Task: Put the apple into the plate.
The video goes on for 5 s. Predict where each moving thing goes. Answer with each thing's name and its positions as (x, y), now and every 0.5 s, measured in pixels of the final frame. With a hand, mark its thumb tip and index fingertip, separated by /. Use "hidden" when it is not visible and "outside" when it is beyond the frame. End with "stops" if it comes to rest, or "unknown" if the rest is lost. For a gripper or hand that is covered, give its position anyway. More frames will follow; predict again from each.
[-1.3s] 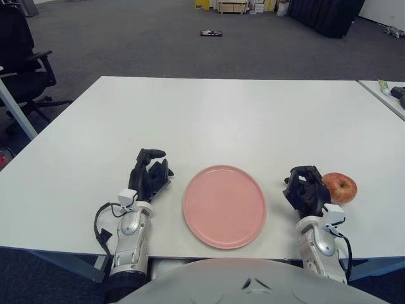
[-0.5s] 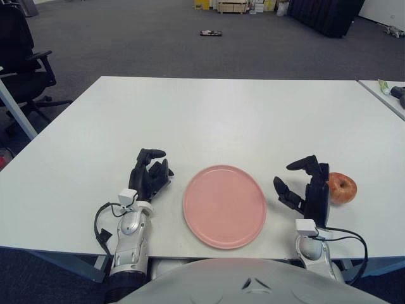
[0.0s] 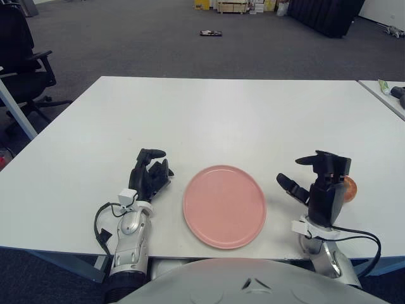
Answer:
red apple: (339, 188) (338, 188) (337, 188) (336, 187) (336, 187) (336, 184) (334, 179) (329, 173) (325, 166) (322, 160) (319, 155)
right robot hand: (278, 174)/(296, 161) (288, 178)/(321, 161) (298, 182)/(347, 161) (305, 189)/(365, 164) (304, 194)/(362, 168) (305, 189)/(361, 163) (303, 182)/(358, 157) (300, 173)/(353, 150) (297, 165)/(347, 144) (297, 159)/(334, 142) (298, 154)/(323, 140)

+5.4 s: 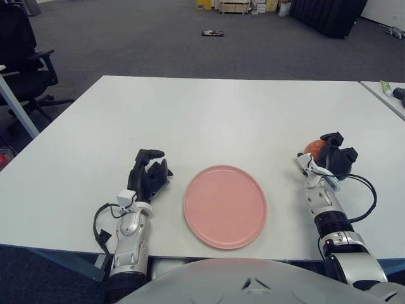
right robot hand: (299, 153)/(320, 137) (300, 153)/(319, 138) (301, 153)/(318, 139) (303, 153)/(318, 141) (302, 150)/(316, 140) (300, 144)/(311, 137) (295, 143)/(306, 135) (288, 143)/(304, 130) (284, 148)/(317, 120) (285, 158)/(324, 121) (284, 160)/(322, 122)

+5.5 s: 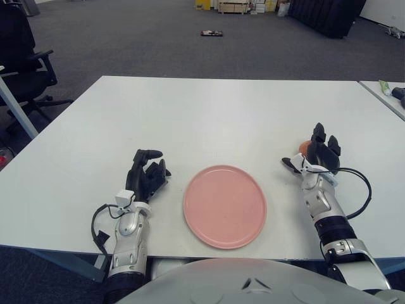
red apple: (312, 152) (312, 148) (313, 143) (312, 143) (313, 143) (314, 144) (312, 146) (311, 149) (311, 152) (313, 150) (314, 146)
right robot hand: (282, 159)/(319, 123) (285, 153)/(316, 123) (289, 146)/(313, 122) (289, 144)/(309, 129) (292, 144)/(310, 129) (294, 143)/(311, 130) (293, 143)/(307, 132) (294, 143)/(305, 134) (296, 143)/(305, 137) (297, 137)/(306, 132) (299, 134)/(309, 129)

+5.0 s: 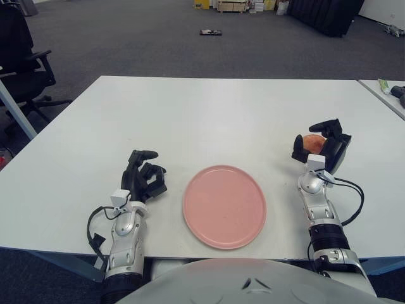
red apple: (314, 146) (310, 141) (306, 136) (302, 130) (302, 134) (303, 137) (305, 137) (303, 135) (301, 135) (300, 136) (299, 138)
right robot hand: (299, 134)/(309, 129) (297, 140)/(314, 124) (295, 146)/(319, 118) (293, 152)/(323, 112) (294, 155)/(320, 116) (294, 154)/(318, 117) (292, 148)/(317, 115) (288, 140)/(314, 112) (287, 135)/(310, 114) (289, 131)/(304, 119) (291, 127)/(298, 124)

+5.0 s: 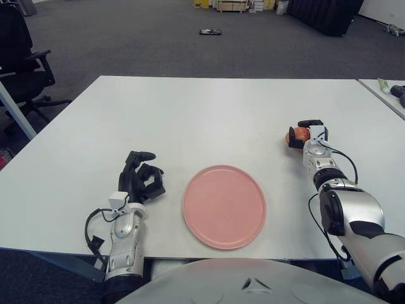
red apple: (299, 138) (296, 137) (293, 137) (290, 136) stops
right robot hand: (291, 127)/(298, 124) (293, 122)/(300, 120) (296, 118)/(301, 116) (298, 114)/(302, 111) (290, 113)/(295, 107) (285, 119)/(295, 108) (281, 131)/(300, 113) (276, 143)/(304, 118) (275, 147)/(304, 121) (276, 145)/(300, 122) (275, 144)/(296, 123)

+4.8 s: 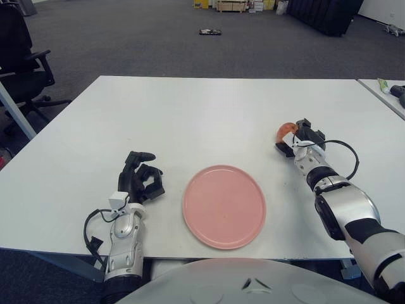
red apple: (289, 134) (288, 135) (290, 134) (289, 134) (288, 132) (287, 125) (280, 124) (273, 123) (244, 148) (229, 169) (220, 189)
right robot hand: (276, 144)/(297, 122) (275, 145)/(295, 123) (278, 145)/(297, 123) (277, 145)/(294, 123) (276, 142)/(293, 120) (274, 134)/(292, 112) (267, 136)/(281, 109) (260, 137)/(271, 106) (237, 167)/(234, 129) (229, 191)/(216, 154) (225, 210)/(204, 177)

